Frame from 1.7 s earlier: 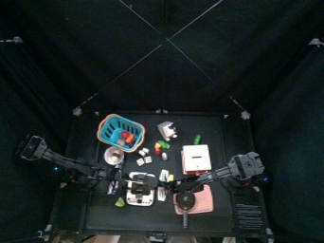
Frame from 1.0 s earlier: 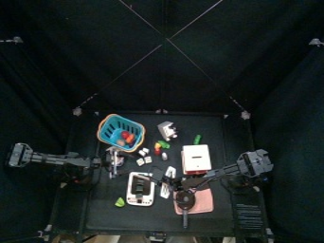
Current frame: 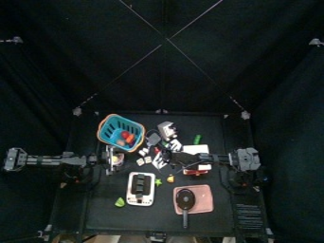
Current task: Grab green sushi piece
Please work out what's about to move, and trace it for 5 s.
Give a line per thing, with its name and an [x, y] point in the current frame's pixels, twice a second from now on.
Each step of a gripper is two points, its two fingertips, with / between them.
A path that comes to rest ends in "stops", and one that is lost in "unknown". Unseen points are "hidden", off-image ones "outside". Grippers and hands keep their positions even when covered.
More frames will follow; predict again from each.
robot's right gripper: [162, 151]/[165, 148] [170, 138]/[172, 136] [175, 138]/[178, 136] [175, 138]/[178, 136] [176, 137]/[179, 136] [176, 137]/[179, 136] [176, 137]/[179, 136] [174, 135]/[176, 134] [172, 133]/[175, 131] [168, 131]/[174, 128] [166, 128]/[171, 125]

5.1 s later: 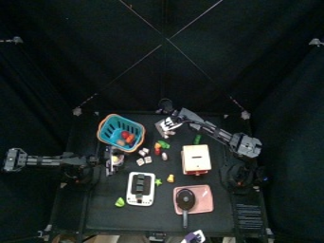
robot's left gripper: [128, 154]/[128, 166] [128, 154]/[128, 167] [128, 155]/[128, 167] [128, 155]/[128, 168] [128, 157]/[128, 169] [130, 164]/[129, 176] [131, 164]/[130, 175] [134, 166]/[133, 178] [139, 168]/[138, 180] [141, 166]/[141, 178] [141, 167]/[141, 178]
robot's right gripper: [166, 128]/[171, 125] [165, 129]/[171, 125] [165, 135]/[173, 130] [167, 149]/[174, 142] [165, 163]/[168, 153] [169, 175]/[168, 164] [173, 170]/[173, 160] stops

